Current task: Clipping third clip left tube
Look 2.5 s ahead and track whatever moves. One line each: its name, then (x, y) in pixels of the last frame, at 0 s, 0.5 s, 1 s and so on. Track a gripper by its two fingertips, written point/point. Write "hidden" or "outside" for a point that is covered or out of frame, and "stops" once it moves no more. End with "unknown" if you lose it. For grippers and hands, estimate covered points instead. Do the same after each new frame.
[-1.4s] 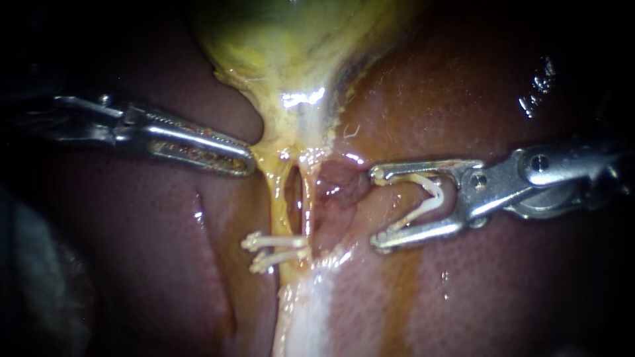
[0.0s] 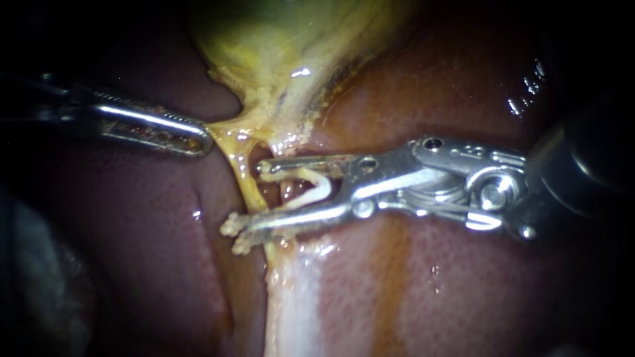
white surgical clip: (285, 193) (299, 183) (267, 182) (234, 178) (226, 164) (227, 166)
right gripper: (258, 167)/(245, 226) (271, 162)/(255, 210) (253, 165)/(225, 207) (209, 162)/(189, 202) (195, 148)/(178, 189) (188, 156)/(178, 183)

